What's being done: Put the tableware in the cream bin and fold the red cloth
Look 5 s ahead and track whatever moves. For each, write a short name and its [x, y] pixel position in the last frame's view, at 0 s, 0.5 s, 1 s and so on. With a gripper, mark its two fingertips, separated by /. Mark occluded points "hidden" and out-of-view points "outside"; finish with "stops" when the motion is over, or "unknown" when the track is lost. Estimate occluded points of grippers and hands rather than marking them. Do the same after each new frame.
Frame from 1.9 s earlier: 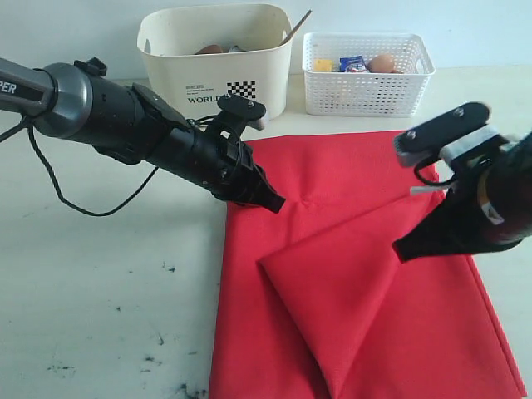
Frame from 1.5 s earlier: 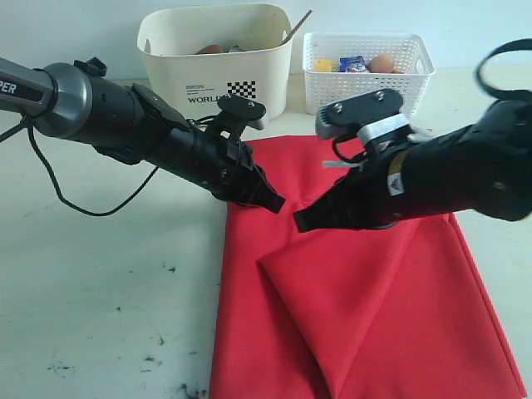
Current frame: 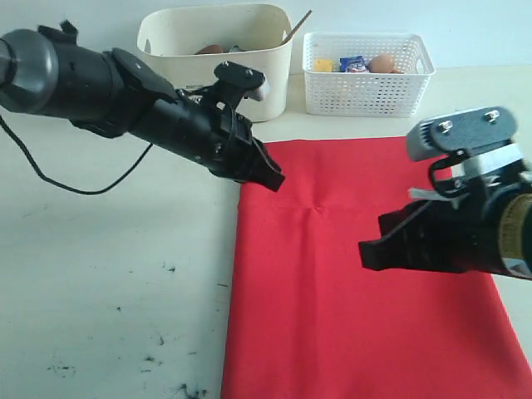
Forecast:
red cloth: [366, 281] [406, 271] [447, 260] [466, 253] [472, 247] [479, 230] [484, 211] [484, 211] [485, 210] [492, 207] [494, 197]
robot's left gripper: [298, 179]/[299, 180] [189, 162]/[190, 162] [163, 157]/[164, 158] stops
robot's right gripper: [383, 224]/[383, 224] [339, 242]/[340, 241] [440, 234]/[440, 234] [505, 206]/[506, 206] [516, 245]/[517, 245] outside [457, 183]/[457, 183] [529, 205]/[530, 205] [476, 185]/[477, 185] [501, 190]/[502, 190] outside

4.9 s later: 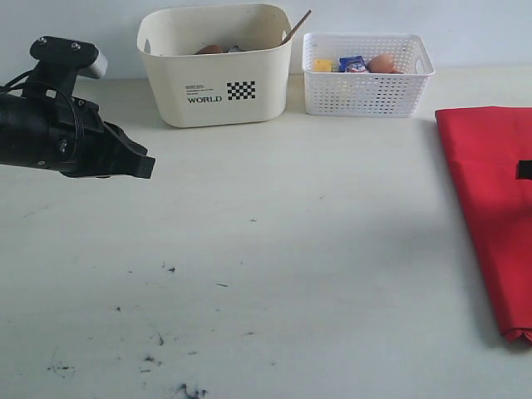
red cloth: [496, 204] [484, 165] [473, 154] stops
robot's left gripper: [166, 159]/[167, 160] [166, 160]/[167, 160] [166, 160]/[167, 160] [166, 160]/[167, 160] [165, 159]/[167, 159] [139, 150]/[141, 151] [8, 131]/[10, 131] outside outside stops
robot's right gripper: outside [524, 161]/[524, 161] outside outside [524, 64]/[524, 64] outside outside outside stops

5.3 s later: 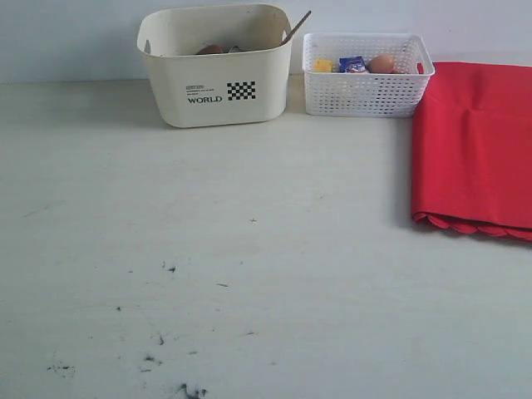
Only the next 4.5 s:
robot's right gripper: outside outside outside [508, 150]/[508, 150] outside outside outside outside stops

